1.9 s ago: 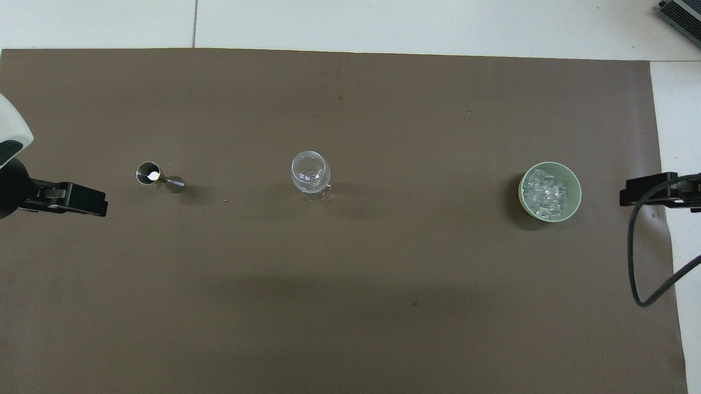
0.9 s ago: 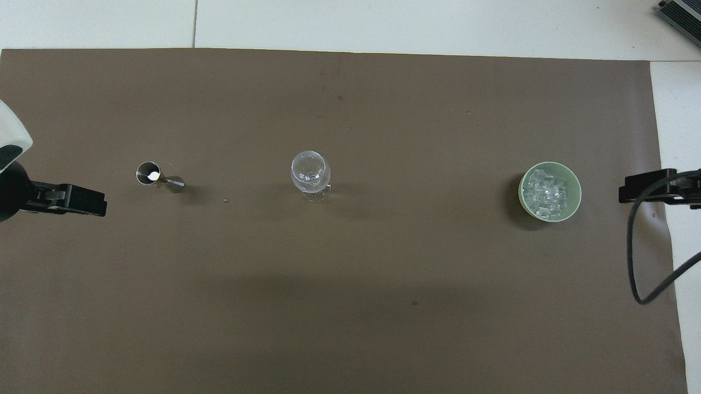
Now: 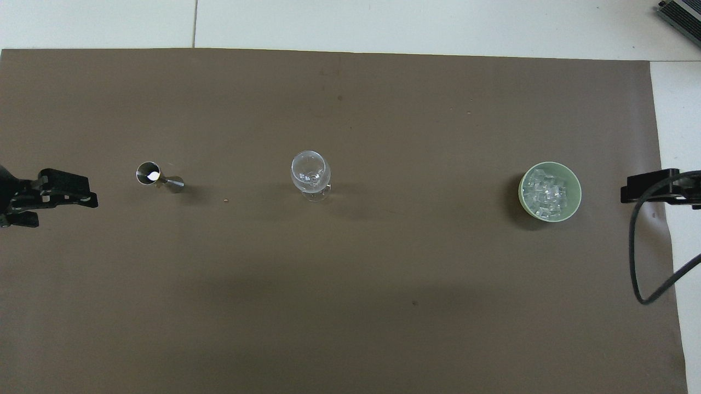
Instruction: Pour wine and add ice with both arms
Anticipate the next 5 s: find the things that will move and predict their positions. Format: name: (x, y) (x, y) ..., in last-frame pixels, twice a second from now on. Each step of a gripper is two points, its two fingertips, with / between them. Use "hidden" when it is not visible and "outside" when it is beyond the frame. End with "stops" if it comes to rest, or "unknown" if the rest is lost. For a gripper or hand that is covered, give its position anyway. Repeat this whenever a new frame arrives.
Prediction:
robot's left gripper: (92, 196)/(41, 221) (85, 180)/(61, 228) (83, 179)/(82, 228) (92, 191)/(106, 234) (103, 197)/(126, 231) (127, 191)/(152, 221) (144, 186)/(171, 214) (149, 178)/(178, 204) (145, 169)/(175, 194) (144, 165)/(175, 189) (154, 164)/(176, 182)
robot's right gripper: (696, 201)/(629, 195) (674, 206)/(612, 200) (672, 215)/(611, 209) (671, 225)/(610, 219) (671, 227)/(610, 221) (674, 227)/(613, 221) (673, 228)/(611, 223) (688, 234)/(624, 230) (693, 247)/(628, 243) (688, 236)/(624, 232) (687, 227)/(624, 223)

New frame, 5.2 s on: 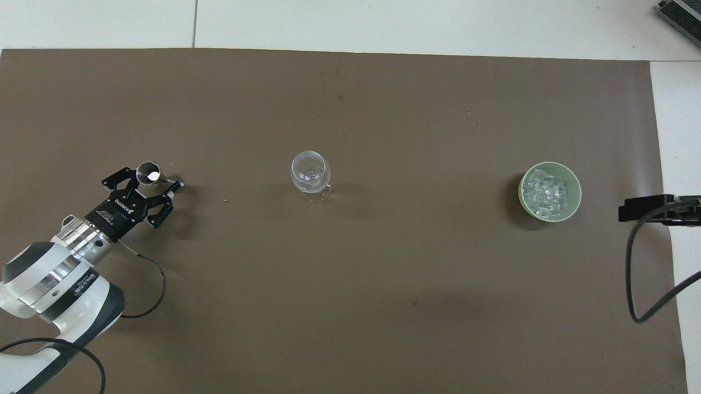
steel jigger: (159, 177) (159, 177) (157, 176) (152, 164) (162, 146) (185, 137) (241, 134) (269, 146) (277, 148) (286, 148) (289, 150)
robot's left gripper: (154, 164)/(176, 181) (158, 166)/(172, 177) (162, 168)/(169, 174) (159, 160)/(166, 166) (171, 137)/(178, 143) (205, 128)/(213, 135) (246, 129)/(254, 137) (269, 138)/(276, 146) (282, 138)/(288, 147) stops
robot's right gripper: (688, 214)/(624, 210) (680, 200)/(616, 196) (680, 203)/(616, 200) (681, 204)/(617, 201) (686, 204)/(622, 200) (684, 204)/(619, 201) (679, 203)/(614, 200) (678, 191)/(613, 188) (679, 182)/(614, 179) stops

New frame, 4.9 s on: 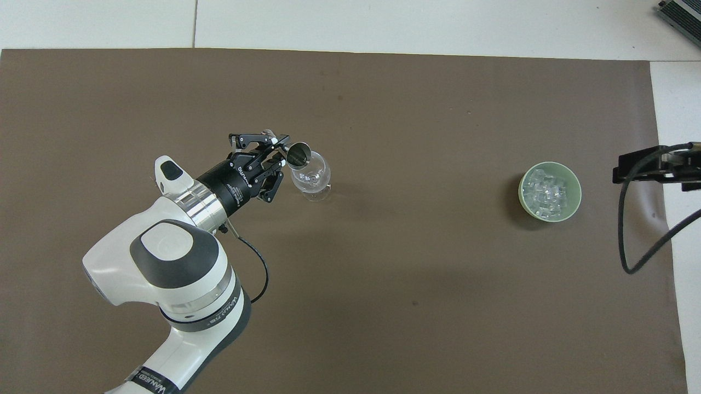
steel jigger: (289, 150) (289, 151) (287, 150) (286, 150) (288, 147) (289, 144) (287, 141) (286, 133) stops
robot's left gripper: (283, 135)/(287, 145) (286, 137)/(289, 146) (286, 136)/(288, 145) (286, 137)/(286, 145) (292, 136)/(292, 144) (291, 131)/(290, 139) (287, 125)/(286, 133) (288, 120)/(286, 127) stops

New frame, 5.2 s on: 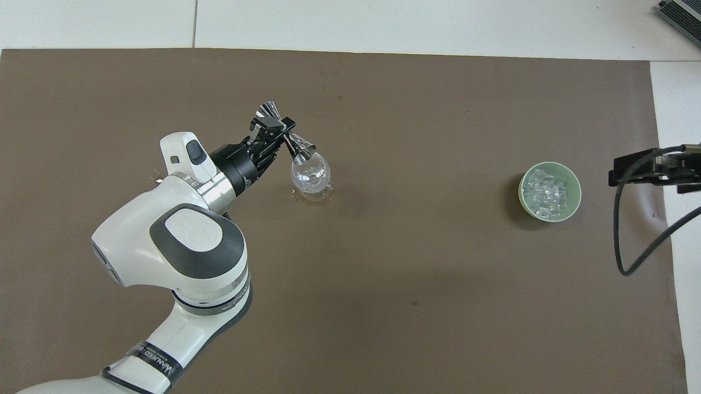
steel jigger: (286, 131) (283, 131) (243, 151) (214, 159) (177, 162) (146, 167) (146, 169) stops
clear ice cube: (542, 194) (542, 194) (542, 194) (542, 194) (542, 194) (542, 194) (542, 194) (546, 191) (539, 177) (478, 151) (394, 148)
robot's left gripper: (287, 117)/(287, 127) (271, 122)/(275, 132) (232, 140)/(239, 149) (206, 156)/(213, 164) (167, 157)/(174, 163) (153, 162)/(159, 167) (152, 165)/(158, 170) (156, 166)/(162, 172) stops
robot's right gripper: (679, 186)/(614, 179) (649, 176)/(590, 170) (614, 188)/(563, 182) (593, 188)/(548, 183) (578, 187)/(540, 185) (572, 193)/(540, 195) (562, 195)/(542, 198) (559, 192)/(550, 193) (550, 169)/(539, 171) (475, 150)/(464, 150) (395, 157)/(384, 154)

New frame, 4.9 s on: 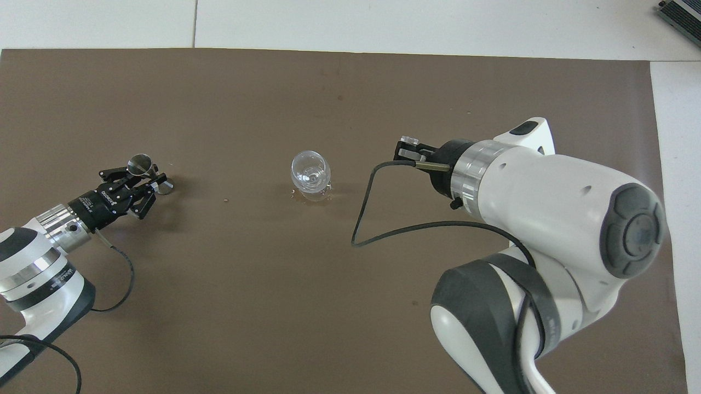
clear ice cube: (410, 141) (357, 160) (324, 167) (313, 168) (311, 167) hidden (313, 176) stops
robot's left gripper: (156, 167)/(163, 174) (142, 162)/(166, 187) (133, 166)/(154, 197) (107, 148)/(119, 188) (86, 131)/(86, 173) (77, 122)/(63, 161) (80, 124)/(49, 155) (85, 146)/(33, 163) (120, 173)/(61, 180) (114, 180)/(53, 188) (110, 185)/(49, 183)
robot's right gripper: (413, 150)/(403, 148) (348, 172)/(337, 168) (323, 175)/(312, 172) (317, 175)/(306, 172) (324, 175)/(298, 168) (339, 168)/(293, 153) (400, 192)/(356, 175) (499, 215)/(450, 205) (570, 205)/(518, 202) (590, 201)/(537, 197) (603, 193)/(548, 189)

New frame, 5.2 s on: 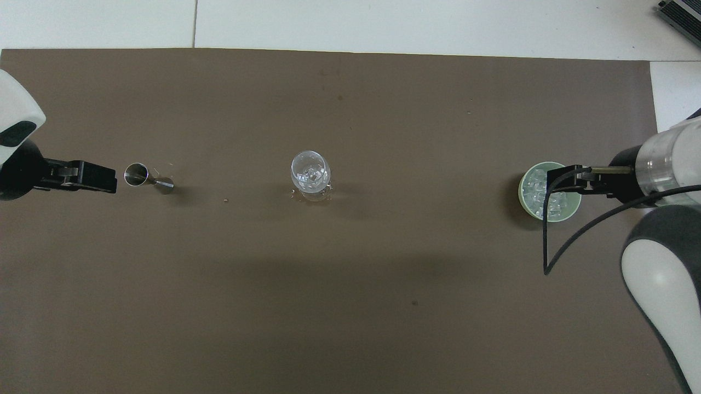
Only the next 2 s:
robot's right gripper: (609, 191)/(553, 186) (611, 190)/(556, 185) (616, 191)/(561, 185) (624, 186)/(566, 182) (627, 184)/(568, 179)

